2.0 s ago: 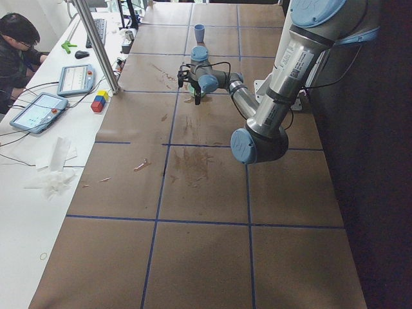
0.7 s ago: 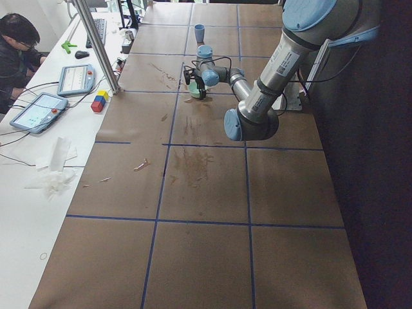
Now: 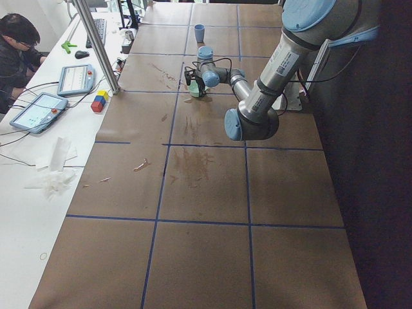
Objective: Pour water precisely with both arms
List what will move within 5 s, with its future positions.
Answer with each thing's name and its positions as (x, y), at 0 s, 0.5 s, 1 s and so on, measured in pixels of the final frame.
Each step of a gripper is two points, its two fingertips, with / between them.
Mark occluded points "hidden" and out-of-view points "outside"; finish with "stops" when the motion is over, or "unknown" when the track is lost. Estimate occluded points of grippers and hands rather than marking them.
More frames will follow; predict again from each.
robot's left gripper: (201, 97)/(201, 96) (200, 95)/(200, 95) (195, 94)/(195, 93) (186, 105)/(186, 104) (177, 132)/(177, 131) (183, 163)/(183, 163) (189, 180)/(189, 179) (186, 182)/(186, 182) (189, 180)/(189, 179) (192, 181)/(192, 180) (193, 181)/(193, 178)

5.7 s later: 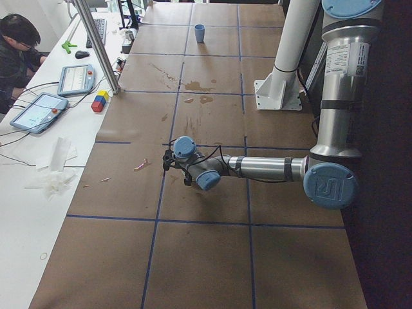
robot's left gripper: (190, 182)/(193, 164) (182, 186)/(187, 168) (174, 196)/(182, 177) (174, 213)/(180, 191) (185, 223)/(189, 199) (191, 232)/(195, 207) (194, 233)/(197, 209) (196, 233)/(199, 209) (196, 233)/(199, 209) (199, 235)/(201, 211) (200, 238)/(202, 213)

